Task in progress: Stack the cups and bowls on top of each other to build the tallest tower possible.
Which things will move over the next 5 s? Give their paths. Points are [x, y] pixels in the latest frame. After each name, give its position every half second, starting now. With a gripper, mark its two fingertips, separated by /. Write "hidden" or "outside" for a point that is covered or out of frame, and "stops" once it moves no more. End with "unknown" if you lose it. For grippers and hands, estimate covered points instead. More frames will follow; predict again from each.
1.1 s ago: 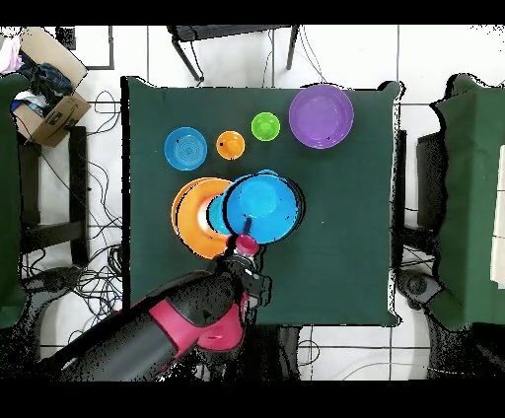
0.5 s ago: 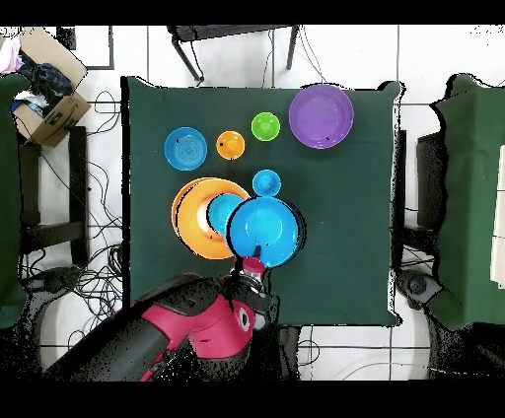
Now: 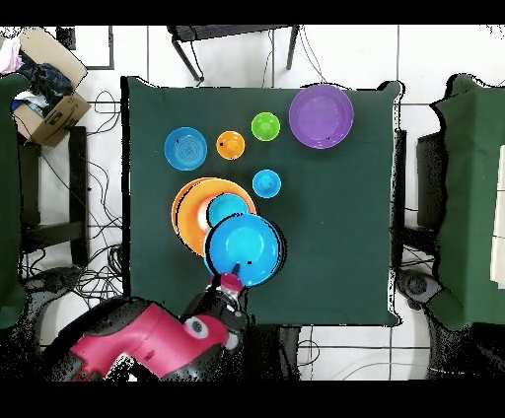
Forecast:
large blue bowl: [244, 250] [222, 253] [211, 244] [204, 231] [202, 225] [205, 223] [207, 222] [215, 219] [222, 213] [222, 209] [219, 209]
gripper: [237, 269]/[237, 269] [204, 274]/[204, 274] [195, 261]/[195, 261] [188, 248]/[188, 248] [188, 244]/[188, 244] [193, 242]/[193, 242] [195, 240]/[195, 240] [198, 238]/[198, 238] [205, 230]/[205, 230] [202, 224]/[202, 224] [200, 225]/[200, 225]

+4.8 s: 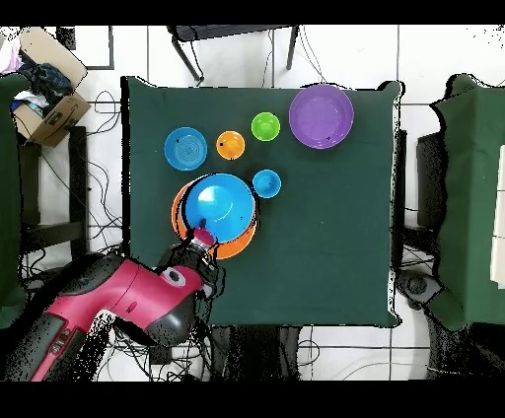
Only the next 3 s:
gripper: [200, 224]/[200, 224] [200, 225]/[200, 225] [204, 220]/[204, 220] [204, 219]/[204, 219] [205, 220]/[205, 220] [206, 219]/[206, 219] [212, 220]/[212, 220]

